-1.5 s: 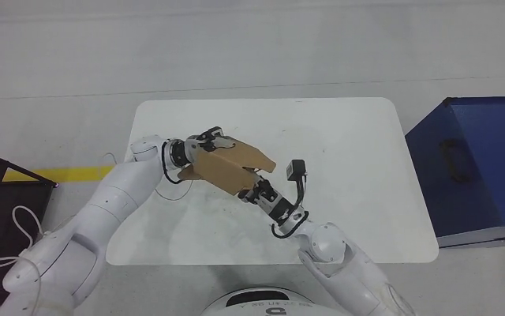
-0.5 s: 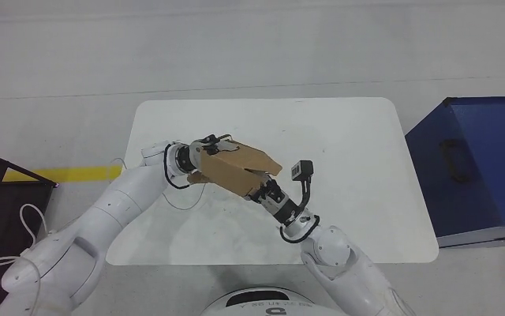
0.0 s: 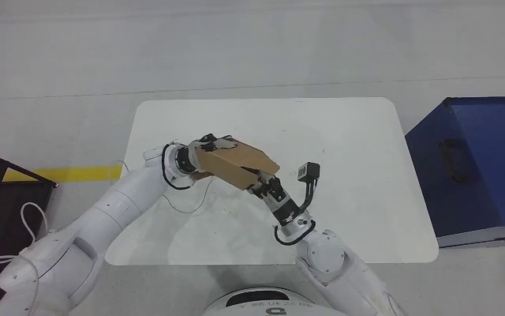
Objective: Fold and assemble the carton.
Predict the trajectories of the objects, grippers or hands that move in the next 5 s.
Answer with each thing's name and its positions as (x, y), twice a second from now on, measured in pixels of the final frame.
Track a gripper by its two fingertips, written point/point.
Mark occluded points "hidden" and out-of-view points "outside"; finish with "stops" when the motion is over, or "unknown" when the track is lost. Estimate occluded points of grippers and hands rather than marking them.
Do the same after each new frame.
brown cardboard carton: (234, 163) (235, 160) (237, 158) (238, 156) (237, 158) (232, 159) (230, 163) (230, 168) (234, 170) (234, 164) (232, 151)
robot's left gripper: (239, 147)/(239, 146) (231, 135)/(230, 135) (238, 142)/(238, 141) (237, 143)/(236, 143) (238, 151)/(237, 150) (230, 147)/(230, 147) (232, 145)/(232, 144) (233, 145)/(233, 144) (239, 150)/(238, 150) (238, 149)/(238, 148) (228, 139)/(228, 138)
robot's right gripper: (259, 162)/(249, 175) (256, 169)/(246, 181) (256, 164)/(245, 179) (280, 148)/(257, 169) (283, 148)/(259, 172) (282, 142)/(258, 173) (263, 159)/(242, 188) (263, 165)/(242, 189) (265, 156)/(245, 184) (265, 144)/(244, 179) (319, 134)/(279, 160)

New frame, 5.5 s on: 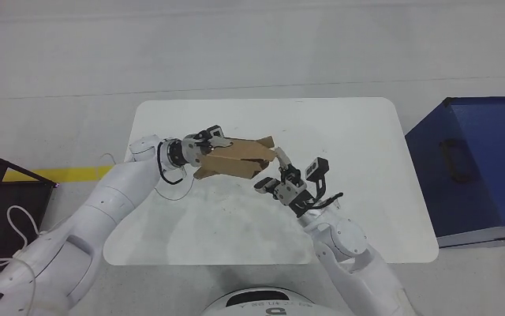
brown cardboard carton: (235, 158) (234, 161) (235, 163) (236, 165) (235, 166) (233, 164) (235, 166) (235, 166) (226, 156) (223, 165) (222, 167)
robot's left gripper: (235, 145)/(234, 144) (237, 145)/(237, 144) (236, 141)/(236, 141) (237, 145)/(237, 145) (240, 148)/(240, 148) (237, 146)/(237, 146) (237, 149)/(237, 149) (239, 150)/(239, 149) (226, 139)/(226, 139) (224, 149)/(224, 148) (224, 151)/(224, 150)
robot's right gripper: (279, 147)/(258, 178) (254, 163)/(241, 192) (263, 158)/(244, 187) (291, 136)/(265, 168) (268, 155)/(249, 185) (271, 157)/(250, 186) (268, 171)/(251, 194) (252, 167)/(243, 193) (280, 149)/(249, 193) (299, 139)/(258, 181) (299, 135)/(256, 166)

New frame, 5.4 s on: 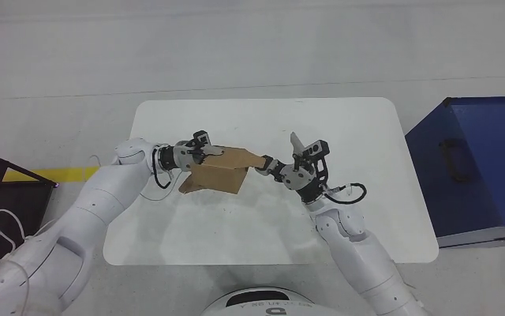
brown cardboard carton: (222, 169) (222, 171) (223, 170) (221, 168) (220, 166) (218, 162) (219, 163) (226, 171) (228, 167) (229, 167) (231, 164)
robot's left gripper: (226, 153)/(226, 153) (228, 156)/(228, 155) (228, 155)/(227, 155) (231, 157)/(231, 157) (227, 151)/(227, 151) (222, 144)/(222, 144) (225, 145)/(224, 144) (236, 156)/(235, 155) (236, 151)/(235, 150) (236, 151)/(236, 150) (238, 146)/(238, 146)
robot's right gripper: (296, 133)/(257, 158) (271, 142)/(247, 163) (274, 143)/(251, 161) (267, 147)/(248, 164) (250, 158)/(247, 162) (250, 161)/(240, 173) (250, 164)/(236, 185) (248, 166)/(234, 187) (252, 165)/(237, 188) (257, 164)/(238, 191) (257, 166)/(238, 193)

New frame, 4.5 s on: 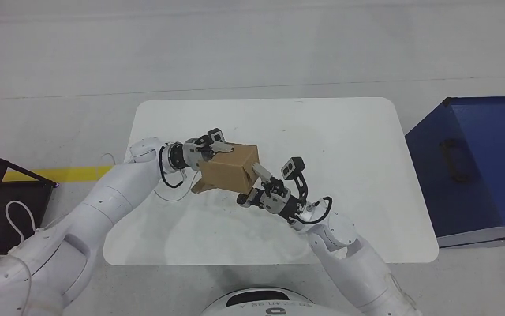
brown cardboard carton: (229, 167) (231, 164) (234, 164) (233, 166) (232, 167) (231, 167) (231, 167) (224, 153) (222, 148) (221, 149) (220, 151)
robot's left gripper: (236, 151)/(236, 150) (238, 146)/(238, 146) (243, 147)/(243, 147) (246, 152)/(246, 152) (238, 149)/(238, 148) (237, 148)/(237, 148) (237, 148)/(237, 148) (221, 127)/(221, 127) (221, 127)/(221, 127) (221, 127)/(221, 127) (234, 128)/(233, 127)
robot's right gripper: (257, 164)/(238, 191) (257, 166)/(238, 193) (254, 170)/(238, 195) (250, 170)/(237, 195) (277, 162)/(252, 187) (279, 163)/(251, 188) (279, 163)/(251, 188) (285, 165)/(255, 187) stops

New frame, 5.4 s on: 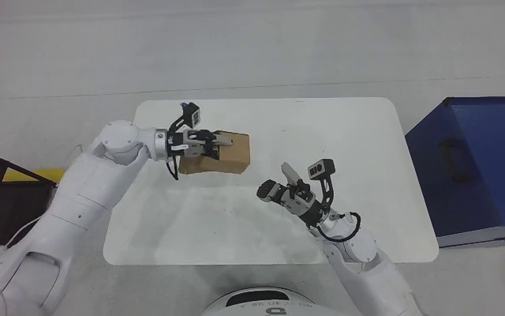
brown cardboard carton: (219, 153) (212, 154) (215, 150) (223, 155) (229, 161) stops
robot's left gripper: (234, 142)/(234, 142) (215, 160)/(216, 160) (231, 155)/(231, 155) (227, 169)/(227, 169) (225, 154)/(242, 182) (174, 135)/(214, 172) (154, 152)/(188, 179) (175, 156)/(209, 180) (178, 155)/(215, 177) (180, 151)/(217, 171) (181, 149)/(217, 168)
robot's right gripper: (286, 164)/(259, 183) (290, 163)/(262, 182) (293, 162)/(264, 181) (306, 157)/(272, 175) (304, 154)/(270, 176) (299, 149)/(263, 178) (296, 137)/(269, 164) (249, 131)/(266, 145) (240, 140)/(266, 149) (244, 145)/(266, 151) (236, 153)/(257, 156)

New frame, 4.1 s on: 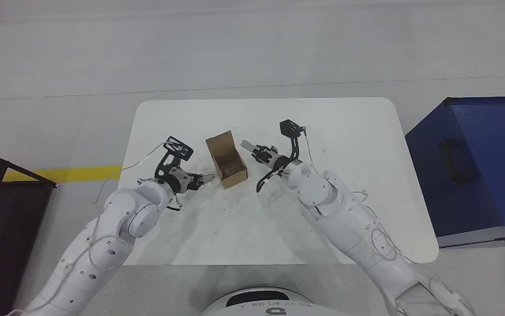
brown cardboard carton: (228, 161) (229, 160) (230, 159) (236, 159) (257, 163) (269, 160) (269, 160) stops
robot's left gripper: (179, 155)/(215, 177) (181, 151)/(218, 171) (180, 148)/(216, 167) (179, 147)/(215, 164) (178, 146)/(213, 163) (191, 152)/(216, 169) (211, 135)/(242, 147) (241, 143)/(257, 149) (250, 145)/(264, 153) (251, 145)/(265, 152) (257, 154)/(269, 162)
robot's right gripper: (241, 142)/(266, 151) (242, 148)/(262, 152) (237, 155)/(257, 157) (244, 158)/(247, 157) (269, 163)/(273, 162) (272, 164)/(295, 168) (277, 169)/(290, 176) (278, 167)/(290, 174) (274, 167)/(288, 175) (274, 165)/(288, 174) (272, 165)/(284, 172)

